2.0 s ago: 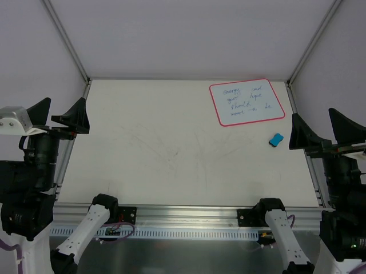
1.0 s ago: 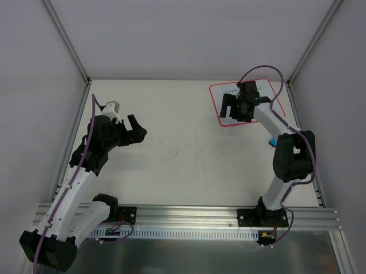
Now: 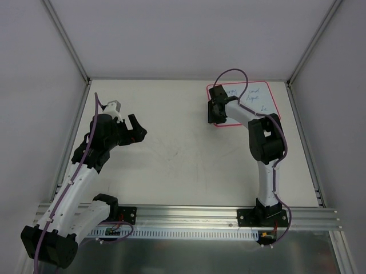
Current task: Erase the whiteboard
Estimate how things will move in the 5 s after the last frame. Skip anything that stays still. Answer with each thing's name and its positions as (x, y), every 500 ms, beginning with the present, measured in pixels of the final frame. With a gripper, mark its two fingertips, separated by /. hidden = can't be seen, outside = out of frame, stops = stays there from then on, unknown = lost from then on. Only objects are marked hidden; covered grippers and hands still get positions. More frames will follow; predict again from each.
red-framed whiteboard: (242, 103) (217, 127) (200, 146) (200, 146) (200, 146) (200, 146) (200, 146) (200, 146) (200, 146) (200, 147) (201, 153)
blue eraser: hidden (276, 140) (276, 140) (276, 140) (276, 140) (276, 140) (274, 139) (239, 137) (217, 152) (214, 156) (212, 155)
robot's left gripper: (129, 133)/(146, 130) (126, 132)/(143, 129) (117, 131)/(137, 127) (121, 135)/(140, 132) (123, 140)/(141, 137) (124, 143)/(142, 139) (127, 145)/(144, 140) (138, 149)/(156, 144) (155, 131)/(168, 129) (166, 131)/(166, 131) (161, 148)/(161, 148)
robot's right gripper: (210, 123)/(215, 123) (175, 144)/(179, 142) (164, 169)/(173, 163) (245, 122)/(261, 128) (271, 133)/(282, 141) (271, 136)/(279, 142) (272, 137)/(276, 139) (237, 135)/(242, 136) (214, 151)/(219, 151) (210, 155)/(216, 155) (211, 155)/(216, 154)

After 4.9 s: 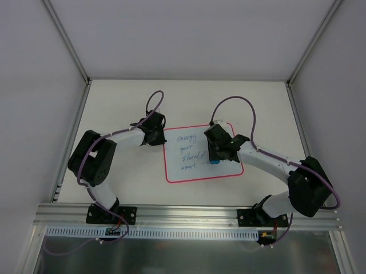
red-framed whiteboard: (201, 152) (201, 156) (201, 157) (202, 157) (202, 157) (201, 157) (199, 159) stops
blue eraser: (214, 158) (204, 148) (186, 145) (181, 145) (196, 142) (205, 141) (213, 141) (208, 151) (213, 158) (206, 154) (180, 154)
robot's left gripper: (163, 144)/(163, 144) (161, 153)/(161, 153) (161, 153)/(161, 153) (161, 153)/(161, 153) (163, 153)/(163, 152) (160, 153)/(160, 153) stops
robot's right gripper: (211, 156)/(217, 155) (201, 142)/(206, 141) (184, 142)/(189, 141) (174, 146)/(179, 145) (217, 137)/(222, 138) (188, 146)/(193, 145) (219, 138)/(224, 139) (209, 147)/(214, 148) (207, 154)/(212, 155) (212, 153)/(217, 154) (177, 153)/(182, 153)

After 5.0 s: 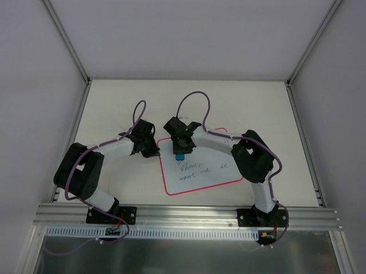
blue eraser: (180, 154) (184, 161) (182, 164) (177, 166) (178, 158) (209, 162) (183, 166) (208, 165) (231, 172) (197, 174) (200, 174)
robot's right gripper: (177, 153)/(182, 153) (179, 160)/(184, 159) (191, 169)/(197, 168) (174, 167)/(179, 165) (176, 157)/(181, 156) (206, 161)/(212, 161) (182, 165)/(187, 164) (203, 163)/(208, 164) (229, 170)/(234, 172) (181, 172)/(186, 171) (205, 171)/(210, 171)

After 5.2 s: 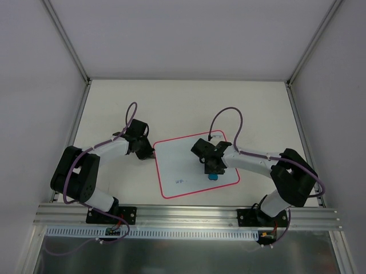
blue eraser: (213, 174) (178, 181) (172, 180) (174, 166) (184, 153) (225, 140) (252, 138) (265, 140) stops
robot's left gripper: (154, 156)/(154, 156) (154, 156)/(154, 156) (154, 156)/(154, 156) (154, 157)/(154, 157) (154, 157)/(154, 157) (154, 157)/(154, 157) (153, 158)/(154, 158) (149, 159)/(155, 156) (130, 119)/(149, 113) (42, 88)/(74, 82) (27, 94)/(62, 88)
robot's right gripper: (210, 172)/(216, 172) (173, 180)/(178, 179) (169, 181)/(174, 179) (171, 166)/(176, 165) (183, 150)/(188, 150) (223, 144)/(228, 144) (265, 134)/(270, 136) (260, 137)/(273, 145) (283, 108)/(304, 118) (332, 86)/outside (327, 94)/outside

